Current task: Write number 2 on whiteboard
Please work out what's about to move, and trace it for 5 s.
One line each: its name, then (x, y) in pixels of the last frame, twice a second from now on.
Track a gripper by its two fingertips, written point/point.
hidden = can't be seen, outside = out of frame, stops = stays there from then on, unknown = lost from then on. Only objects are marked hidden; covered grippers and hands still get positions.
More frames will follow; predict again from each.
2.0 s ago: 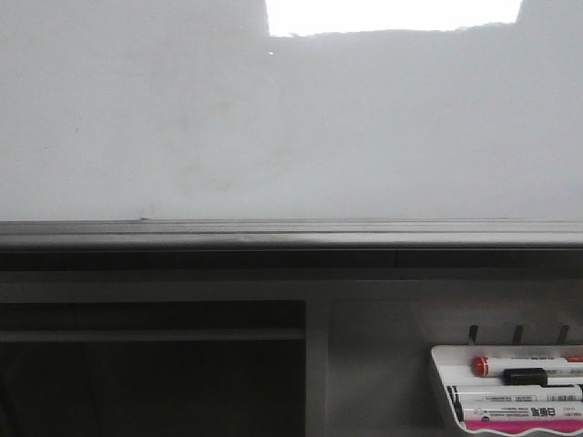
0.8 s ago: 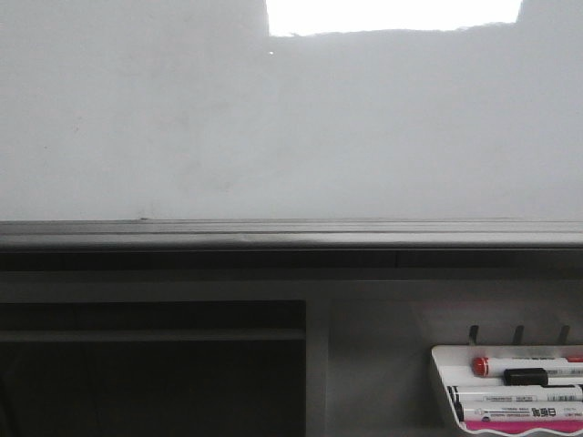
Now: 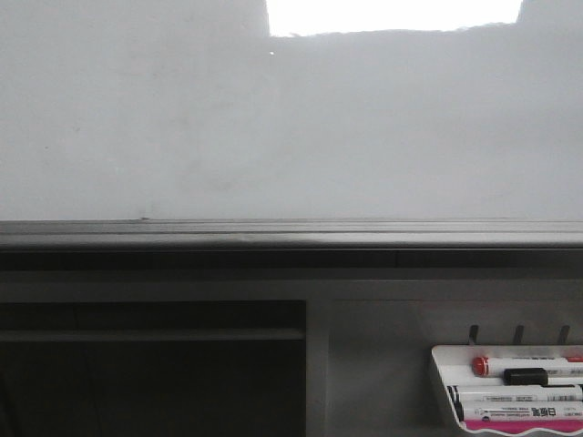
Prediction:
black whiteboard marker with taped red piece: hidden hidden hidden hidden hidden hidden (13, 25) (102, 47) (148, 51) (172, 46) (181, 37)
left gripper: outside outside outside outside outside outside (4, 83)/(0, 62) (56, 130)/(47, 86) (96, 145)/(92, 83) (118, 145)/(116, 75) (128, 134)/(125, 64)
right gripper: outside outside outside outside outside outside outside outside (277, 25)/(297, 33) (255, 18)/(279, 24) (239, 15)/(264, 20)

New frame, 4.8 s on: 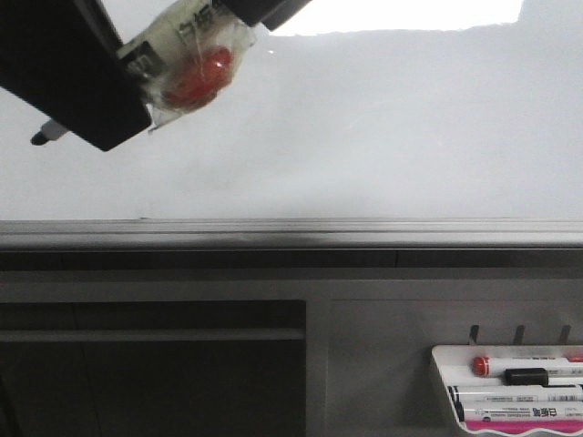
black whiteboard marker with taped red piece: (180, 38) (181, 35) (185, 29) (185, 27) (243, 14) (358, 3) (369, 1) (287, 12) (278, 68) (305, 89) (344, 36)
left gripper: (128, 136)/(125, 66) (129, 131)/(126, 62) (135, 127)/(131, 57) (136, 126)/(132, 55) outside outside outside outside outside outside outside
right gripper: (239, 15)/(266, 22) (240, 15)/(261, 18) (242, 15)/(257, 17) (244, 15)/(257, 16) outside outside outside outside (286, 51)/(312, 59) (310, 76)/(336, 82) outside

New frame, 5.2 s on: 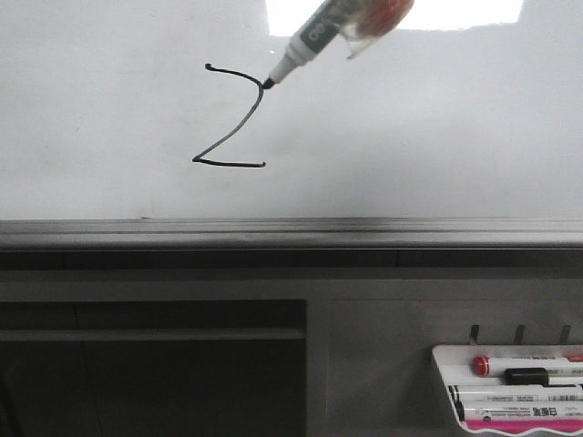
black whiteboard marker with taped red piece: (353, 4) (341, 0) (341, 0) (342, 0) (338, 1) (312, 5) hidden hidden hidden hidden hidden
left gripper: outside (248, 62)/(242, 32) (277, 72)/(265, 32) (307, 82)/(287, 32) (313, 86)/(290, 33) (281, 90)/(260, 38) outside outside outside outside outside

